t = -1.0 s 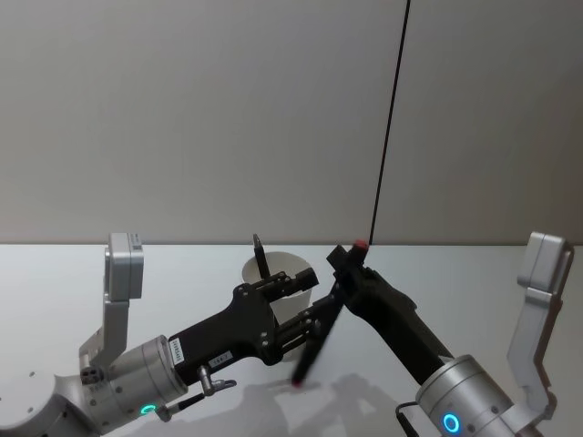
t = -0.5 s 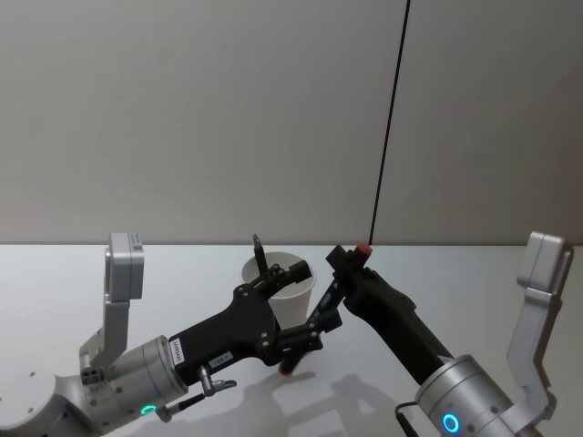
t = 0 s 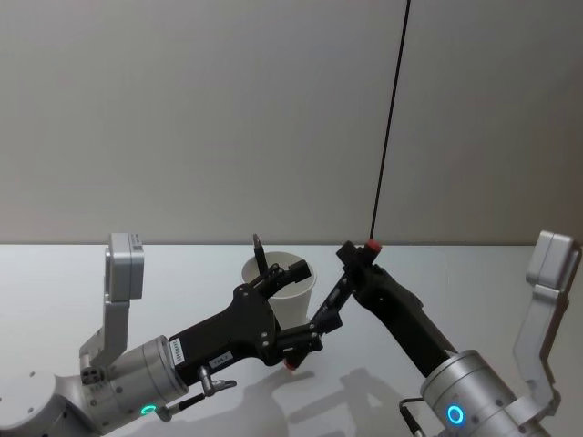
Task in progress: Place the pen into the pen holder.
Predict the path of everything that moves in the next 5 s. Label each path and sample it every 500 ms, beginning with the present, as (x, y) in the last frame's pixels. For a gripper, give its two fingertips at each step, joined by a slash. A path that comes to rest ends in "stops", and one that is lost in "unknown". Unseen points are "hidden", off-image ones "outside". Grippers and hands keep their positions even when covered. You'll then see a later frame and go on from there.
black marker pen with red ends: (332, 305) (347, 283) (357, 262) (361, 243) (359, 224) (348, 211) (329, 216) (310, 253) (287, 306) stops
robot's right gripper: (350, 244)/(359, 248) (373, 230)/(381, 237) (388, 207)/(394, 215) (397, 190)/(403, 199) (389, 171)/(395, 179) (375, 159)/(382, 166) (350, 162)/(359, 168) (328, 165)/(342, 172) (311, 162)/(346, 177) (306, 162)/(348, 179) (310, 161)/(352, 178)

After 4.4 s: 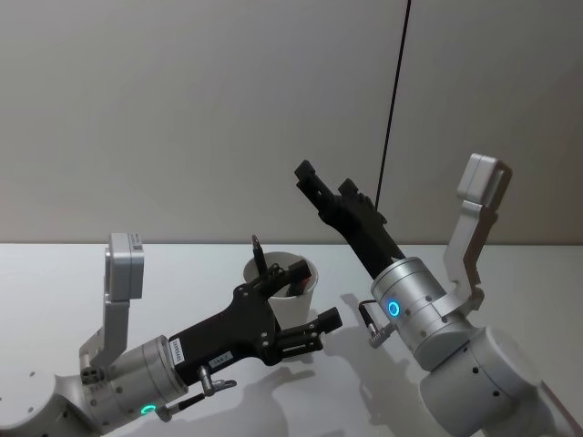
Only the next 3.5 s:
robot's left gripper: (308, 262)/(338, 309) (308, 262)/(338, 309) (308, 262)/(338, 309) (299, 265)/(333, 309) (273, 270)/(314, 310) (243, 272)/(289, 308) (204, 271)/(255, 304) (158, 265)/(216, 296)
robot's right gripper: (306, 162)/(349, 179) (308, 162)/(350, 179) (324, 156)/(367, 173) (332, 179)/(378, 190) (346, 230)/(399, 229) (360, 278)/(418, 265) (366, 299)/(425, 281) (366, 300)/(425, 281)

